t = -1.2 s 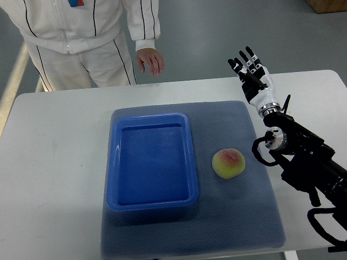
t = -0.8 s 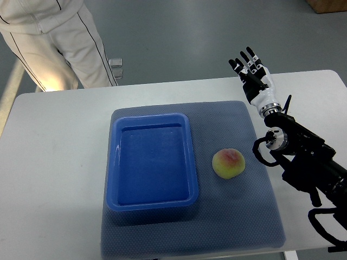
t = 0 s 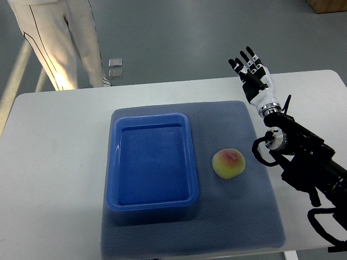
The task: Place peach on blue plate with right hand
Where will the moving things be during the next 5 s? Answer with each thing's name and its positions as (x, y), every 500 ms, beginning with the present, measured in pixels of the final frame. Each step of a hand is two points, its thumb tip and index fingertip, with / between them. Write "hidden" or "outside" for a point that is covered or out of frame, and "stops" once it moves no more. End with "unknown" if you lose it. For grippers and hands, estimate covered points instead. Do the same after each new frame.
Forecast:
peach: (228, 164) (228, 164) (228, 164) (228, 164) (228, 164) (228, 164) (229, 163) (230, 162) (199, 128) (156, 143) (151, 151)
right robot hand: (230, 61)/(236, 60) (231, 61)/(237, 59) (241, 91)/(231, 72) (252, 122)/(224, 84) (257, 155)/(218, 132) (249, 170)/(209, 151) (245, 175)/(209, 157) (240, 175)/(210, 160) (209, 141)/(179, 127) (166, 155)/(137, 142) (162, 164)/(130, 147)

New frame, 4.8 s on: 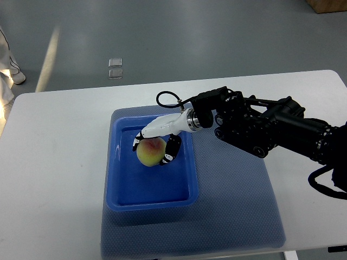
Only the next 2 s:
right robot hand: (161, 164)/(134, 150) (163, 163)/(125, 143) (161, 118)/(139, 79) (207, 73)/(217, 68) (224, 69)/(233, 67)

